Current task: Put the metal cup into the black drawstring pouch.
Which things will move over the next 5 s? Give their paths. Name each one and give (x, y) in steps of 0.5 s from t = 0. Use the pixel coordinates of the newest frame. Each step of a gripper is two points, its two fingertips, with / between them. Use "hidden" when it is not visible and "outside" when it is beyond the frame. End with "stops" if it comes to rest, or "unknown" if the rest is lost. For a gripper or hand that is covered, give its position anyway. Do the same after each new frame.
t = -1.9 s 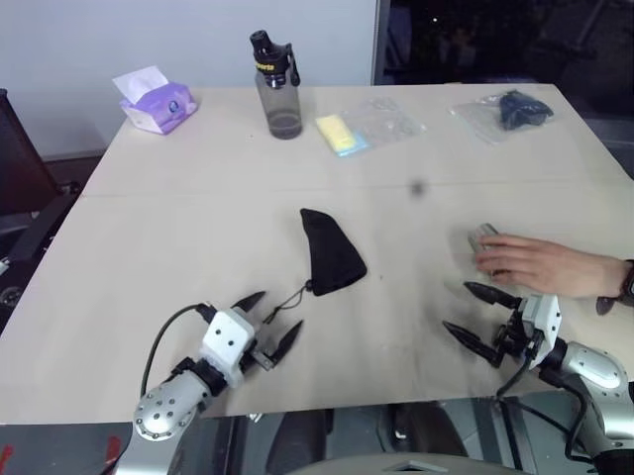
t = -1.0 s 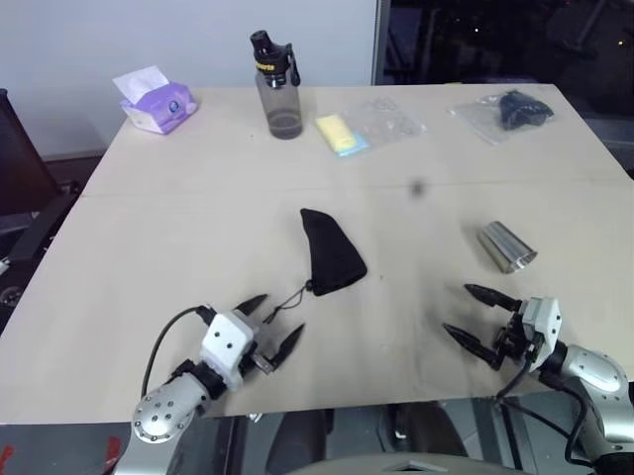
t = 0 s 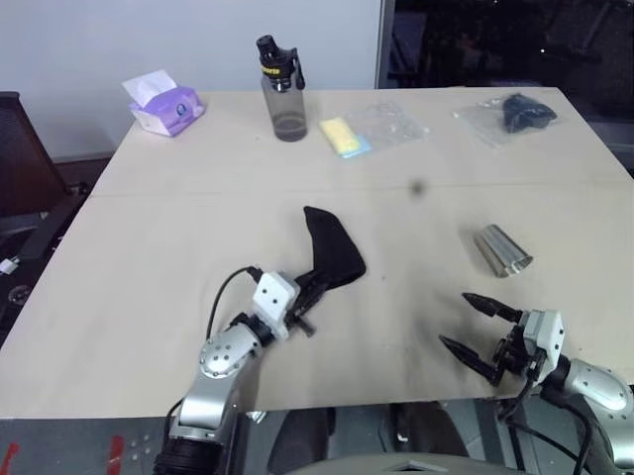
black drawstring pouch: (333, 250) (342, 234) (356, 224) (356, 224) (363, 218) (355, 221) (344, 216) (347, 192) (347, 203) (347, 170) (352, 166)
metal cup: (504, 249) (504, 249) (502, 249) (503, 248) (417, 202) (398, 216) (377, 227) (377, 196) (368, 213) hidden (376, 180)
left gripper: (323, 272)/(328, 279) (334, 253)/(338, 259) (343, 234)/(347, 239) (343, 233)/(347, 238) (352, 229)/(356, 234) (367, 229)/(370, 235) (382, 231)/(385, 237) (380, 219)/(383, 225) (388, 209)/(392, 215) (385, 210)/(389, 215) (383, 204)/(387, 208)
right gripper: (439, 336)/(462, 294) (452, 308)/(483, 275) (479, 269)/(518, 258) (493, 260)/(502, 259) (415, 229)/(421, 224) (397, 241)/(405, 236) (378, 248)/(385, 243) (379, 215)/(386, 209) (373, 244)/(378, 236) (370, 222)/(376, 215) (372, 218)/(378, 211)

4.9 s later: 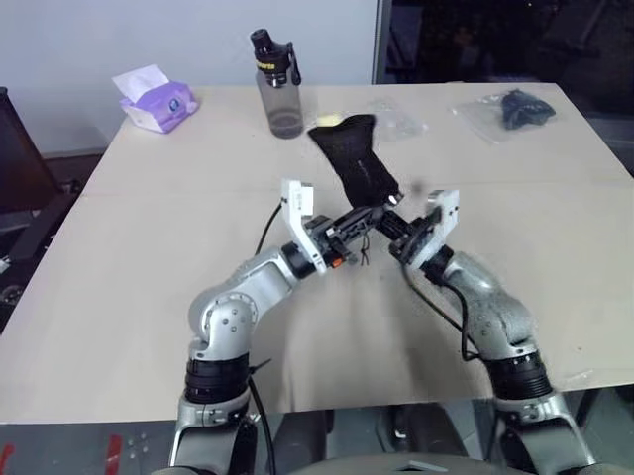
black drawstring pouch: (354, 159) (345, 192) (334, 190) (324, 187) (317, 183) (322, 162) (332, 161) (329, 179) (340, 185) (352, 191) (359, 191)
metal cup: (376, 180) hidden hidden hidden hidden hidden hidden hidden hidden (363, 189) (365, 186)
left gripper: (381, 206)/(385, 211) (389, 195)/(394, 199) (378, 186)/(383, 191) (367, 178)/(372, 183) (358, 171)/(363, 176) (359, 179)/(364, 184) (363, 179)/(367, 184) (371, 164)/(375, 169) (362, 160)/(367, 165) (354, 156)/(359, 160) (356, 156)/(361, 160)
right gripper: (371, 215)/(378, 208) (374, 231)/(378, 223) (361, 225)/(365, 217) (348, 220)/(352, 212) (342, 211)/(346, 204) (345, 202)/(351, 196) (347, 194)/(352, 188) (352, 204)/(357, 196) (347, 225)/(361, 207) (343, 246)/(365, 217) (324, 237)/(350, 207)

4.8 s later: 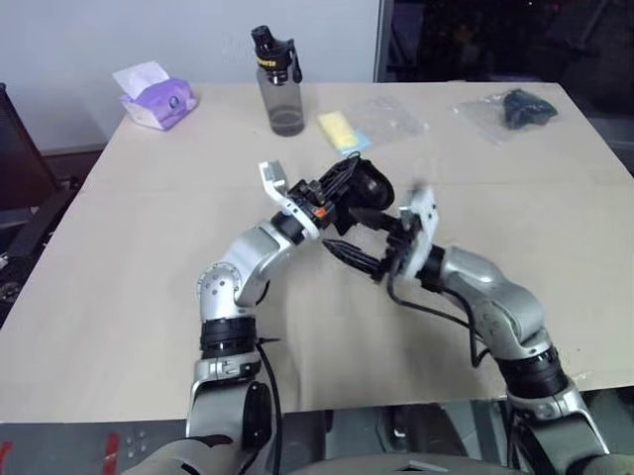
black drawstring pouch: (359, 195) (360, 186) (361, 177) (367, 182) (375, 193) (383, 204) (394, 178) (371, 201) (398, 186) (424, 181) (428, 181)
metal cup: (365, 189) (366, 180) (367, 172) (373, 176) (382, 189) (391, 201) hidden hidden hidden hidden hidden
left gripper: (355, 156)/(360, 160) (358, 156)/(362, 160) (360, 156)/(365, 160) (358, 157)/(364, 162) (351, 154)/(360, 160) (344, 150)/(356, 158) (360, 80)/(378, 101) (378, 65)/(399, 81) (387, 87)/(400, 99) (389, 103)/(405, 121) (381, 90)/(399, 111)
right gripper: (322, 241)/(349, 210) (328, 230)/(351, 204) (334, 219)/(353, 198) (350, 183)/(361, 173) (374, 118)/(383, 108) (399, 53)/(405, 44) (387, 21)/(391, 9) (371, 25)/(375, 12) (396, 16)/(401, 8) (429, 4)/(434, 2) (430, 0)/(436, 0)

